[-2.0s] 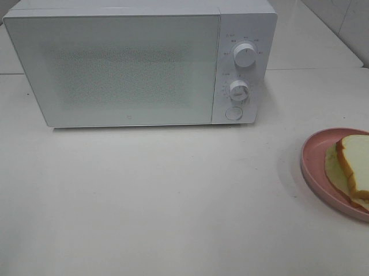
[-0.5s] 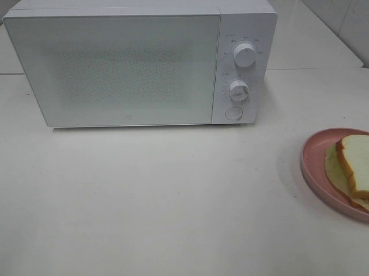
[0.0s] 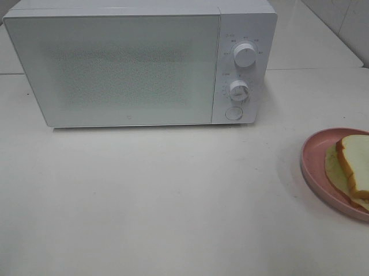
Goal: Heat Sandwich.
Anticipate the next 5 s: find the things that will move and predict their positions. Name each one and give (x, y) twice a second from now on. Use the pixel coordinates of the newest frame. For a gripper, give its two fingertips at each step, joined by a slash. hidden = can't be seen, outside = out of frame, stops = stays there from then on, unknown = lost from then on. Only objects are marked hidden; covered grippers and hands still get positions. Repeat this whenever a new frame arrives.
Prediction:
black robot gripper: outside outside (315, 53)/(319, 45) (281, 82)/(285, 73) (254, 111)/(258, 103) (238, 135)/(243, 130) (243, 121)/(248, 118) (259, 119)/(259, 114) (262, 136)/(262, 131) (259, 140)/(259, 134) (243, 128)/(243, 123)

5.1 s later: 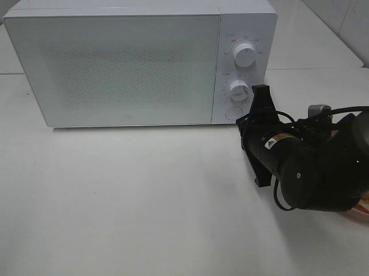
white microwave door: (118, 70) (118, 70) (118, 70) (118, 70) (118, 70) (118, 71) (112, 78) (83, 113) (66, 131) stops
black robot gripper: (239, 126)/(239, 121) (235, 121)/(235, 116) (236, 116)/(236, 111) (236, 116)/(236, 111) (232, 116)/(232, 111) (232, 115)/(232, 111) (232, 114)/(232, 110) (232, 114)/(232, 110) (232, 114)/(232, 110) (233, 120)/(233, 115) (233, 129)/(233, 124)

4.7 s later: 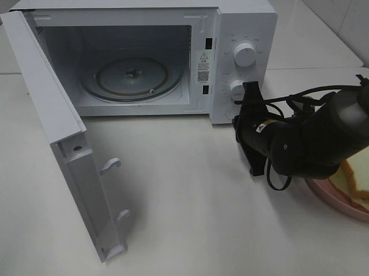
black robot gripper: (235, 124)/(235, 118) (232, 132)/(232, 127) (213, 132)/(216, 121) (228, 194)/(225, 183) (254, 187)/(271, 177) (278, 182)/(314, 166) (291, 183)/(338, 165) (287, 188)/(335, 172) (283, 195)/(329, 179) (290, 196)/(322, 184) (301, 192)/(320, 183)

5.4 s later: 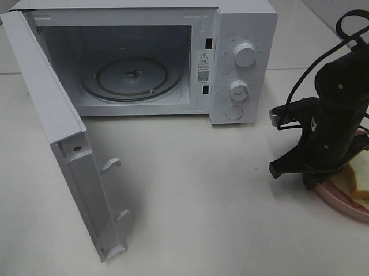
pink plate: (362, 174) (366, 170) (368, 165) (368, 166) (362, 172) (340, 178) (305, 175) (249, 166) (223, 161) (208, 153) (204, 146)
sandwich: (367, 170) (368, 166) (368, 161) (368, 160) hidden (352, 171) (311, 163) (257, 154) (224, 150) (208, 143) (202, 135)
black robot gripper: (310, 189)/(318, 182) (319, 184)/(327, 177) (323, 187)/(331, 179) (327, 196)/(334, 189) (326, 208)/(332, 199) (307, 217)/(312, 207) (285, 217)/(288, 205) (255, 212)/(257, 200) (240, 205)/(241, 192) (235, 194)/(236, 181) (235, 184)/(235, 172)

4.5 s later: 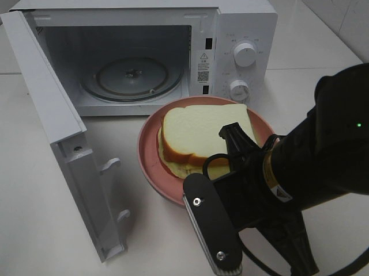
pink plate: (208, 153) (204, 146) (200, 138) (192, 132) (171, 129) (150, 116) (141, 108) (133, 99) (125, 91) (119, 85) (116, 80)
sandwich: (208, 143) (202, 135) (197, 127) (189, 120) (167, 119) (148, 107) (140, 98) (131, 90) (124, 83) (119, 76) (116, 70)
black robot gripper: (235, 194)/(236, 181) (235, 184)/(235, 172) (235, 174)/(234, 163) (230, 166)/(229, 155) (204, 160)/(204, 150) (180, 144)/(179, 135) (169, 135)/(168, 126) (158, 125)/(158, 117) (147, 117)/(147, 109) (139, 111)/(139, 103) (132, 105)/(132, 97)

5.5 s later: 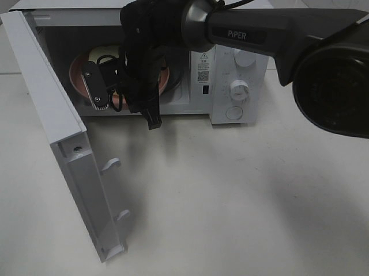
pink plate: (119, 75) (125, 70) (127, 72) (129, 77) stops
sandwich: (121, 67) (128, 61) (130, 64) (133, 70) stops
black robot gripper: (133, 99)/(133, 92) (138, 95)/(138, 87) (137, 97)/(137, 89) (138, 103)/(138, 93) (141, 109)/(141, 91) (147, 118)/(147, 97) (158, 126)/(158, 103) (179, 135)/(180, 110) (212, 153)/(217, 127) (263, 168)/(271, 141) (296, 174)/(306, 147)

